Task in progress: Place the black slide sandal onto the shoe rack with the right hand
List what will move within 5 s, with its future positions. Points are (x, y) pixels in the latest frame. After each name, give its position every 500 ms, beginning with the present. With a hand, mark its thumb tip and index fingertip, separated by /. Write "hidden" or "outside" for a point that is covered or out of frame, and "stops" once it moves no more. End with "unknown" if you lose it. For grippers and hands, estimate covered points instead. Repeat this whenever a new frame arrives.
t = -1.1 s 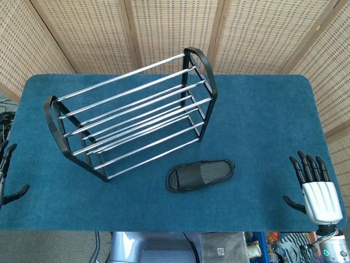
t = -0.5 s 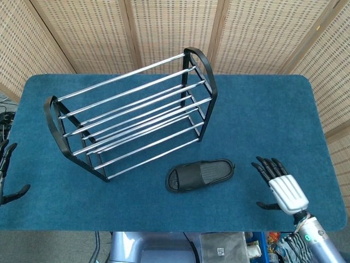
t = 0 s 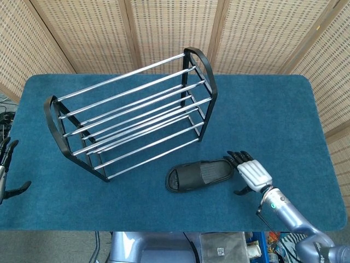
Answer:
black slide sandal: (200, 175) (200, 175) (200, 175) (199, 176) (194, 173) (184, 162) (173, 150) (172, 137) (176, 131) (175, 130) (171, 131)
left robot hand: (30, 182)/(17, 141) (31, 179)/(18, 139) (31, 179)/(20, 138) (32, 179)/(19, 139) (31, 180)/(17, 139) (28, 180)/(14, 139) (25, 179)/(10, 137) (24, 178)/(8, 136) stops
right robot hand: (235, 192)/(224, 157) (227, 185)/(215, 153) (225, 184)/(215, 156) (224, 186)/(216, 160) (219, 186)/(214, 159) (204, 180)/(205, 153) (191, 172)/(196, 147) (186, 162)/(196, 140) (185, 156)/(198, 138) (182, 156)/(197, 138) (177, 157)/(193, 139)

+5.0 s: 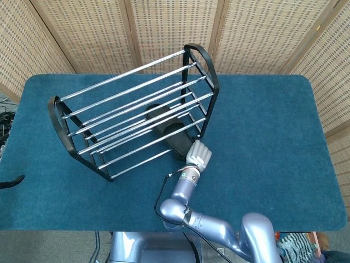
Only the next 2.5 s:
left robot hand: (24, 176)/(8, 135) (22, 176)/(5, 136) (24, 177)/(8, 135) (25, 178)/(9, 136) (27, 179)/(13, 137) (30, 179)/(16, 138)
right robot hand: (177, 157)/(193, 139) (170, 158)/(194, 135) (168, 158)/(193, 135) (182, 162)/(202, 133) (198, 173)/(208, 139) (216, 179)/(215, 142)

